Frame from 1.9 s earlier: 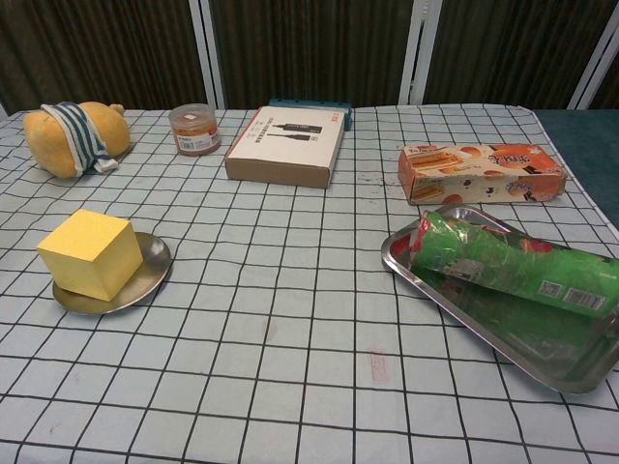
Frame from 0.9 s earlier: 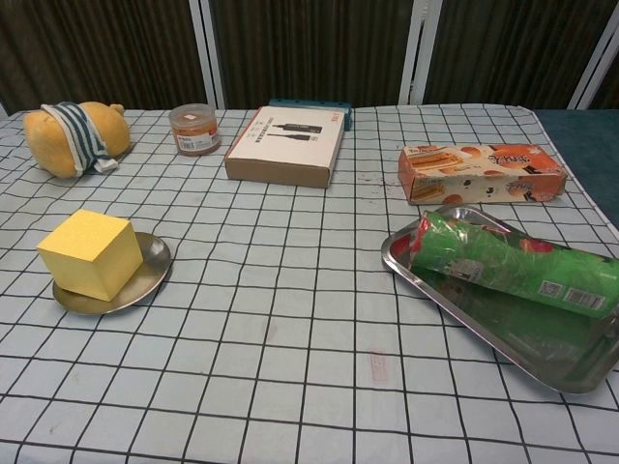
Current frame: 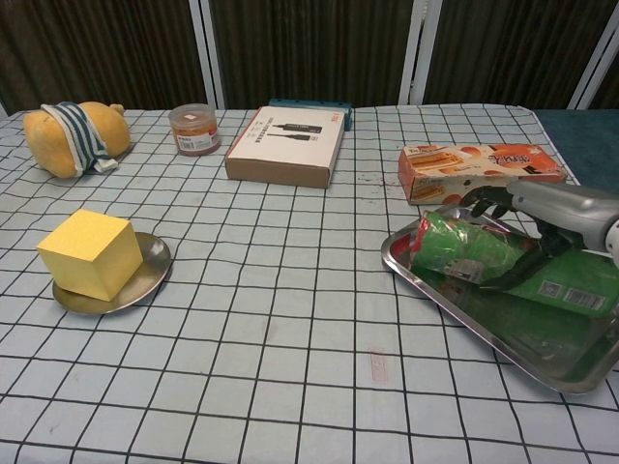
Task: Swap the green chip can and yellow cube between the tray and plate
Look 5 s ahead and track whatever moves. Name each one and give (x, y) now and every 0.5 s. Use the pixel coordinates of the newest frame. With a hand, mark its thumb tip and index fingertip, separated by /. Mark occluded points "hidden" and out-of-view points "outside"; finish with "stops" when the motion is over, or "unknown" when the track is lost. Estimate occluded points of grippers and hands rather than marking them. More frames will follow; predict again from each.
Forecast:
green chip can: (517, 265) (504, 241) (402, 177) (328, 169) (283, 185) (276, 208) stops
left robot hand: outside outside outside outside outside outside outside (1, 258)/(55, 166) (49, 270)/(103, 188) (81, 280)/(132, 207) (85, 276)/(125, 210)
right robot hand: (481, 285)/(460, 204) (457, 256)/(460, 189) (363, 198)/(363, 131) (300, 192)/(295, 132) (265, 211)/(249, 153) (295, 184)/(269, 87) outside outside outside outside outside

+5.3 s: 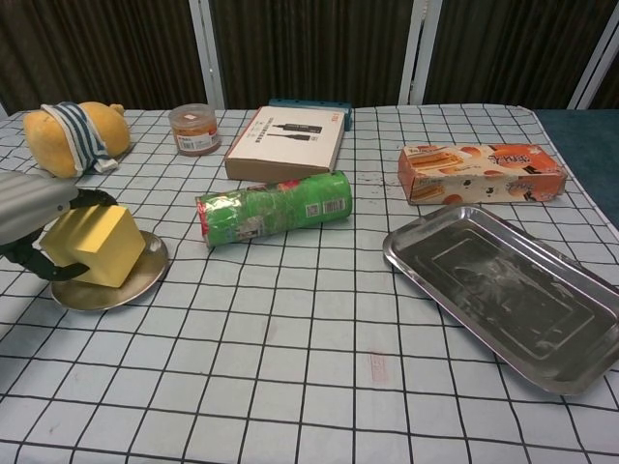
green chip can: (275, 208) (275, 208) (275, 208) (275, 208) (275, 208) (275, 208) (275, 208) (275, 208) (262, 202) (246, 203) (246, 193)
yellow cube: (94, 245) (171, 246) (265, 276) (315, 304) (313, 309) stops
left robot hand: (88, 267)/(117, 207) (163, 274)/(199, 201) (256, 306)/(295, 227) (301, 334)/(350, 248) (280, 292)/(340, 200) (286, 224)/(338, 140) (339, 242)/(382, 169) (313, 244)/(349, 178) (280, 237)/(311, 177) (256, 234)/(288, 172) (260, 218)/(291, 155)

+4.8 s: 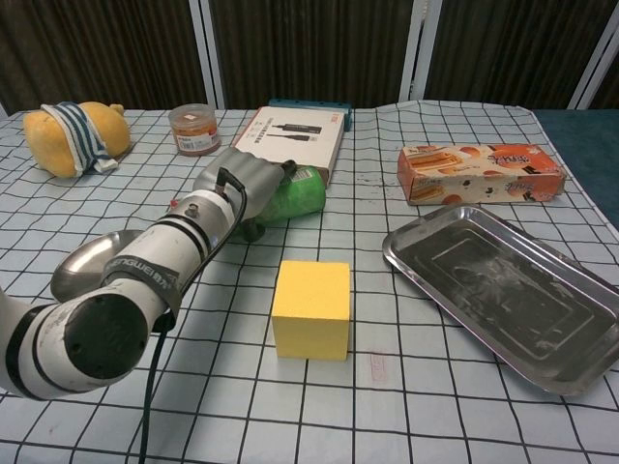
green chip can: (249, 204) (243, 176) (102, 223) (94, 252) (92, 256) (90, 270) stops
left robot hand: (262, 230)/(293, 172) (256, 199)/(287, 130) (123, 243)/(161, 169) (115, 272)/(156, 198) (98, 276)/(145, 208) (56, 204)/(96, 118) outside outside outside outside outside
right robot hand: outside outside outside outside outside outside outside (457, 296)/(392, 156) (356, 344)/(302, 218) (326, 348)/(290, 245) (318, 337)/(298, 251)

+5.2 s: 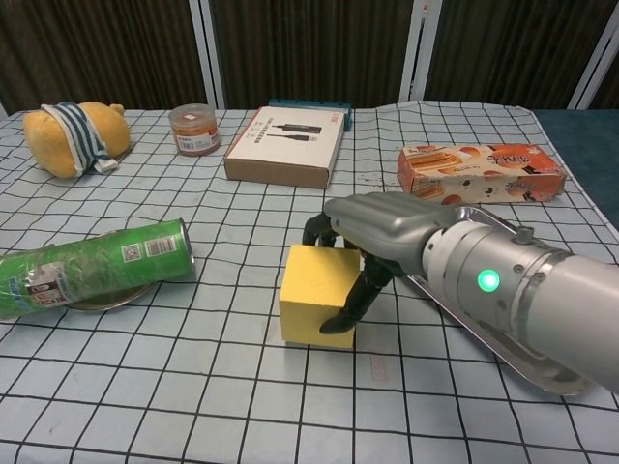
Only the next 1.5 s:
yellow cube: (320, 296) (422, 245) (494, 246) (510, 260)
right robot hand: (321, 329)/(307, 247) (422, 274)/(412, 197) (502, 268)/(478, 186) (557, 251)/(528, 151)

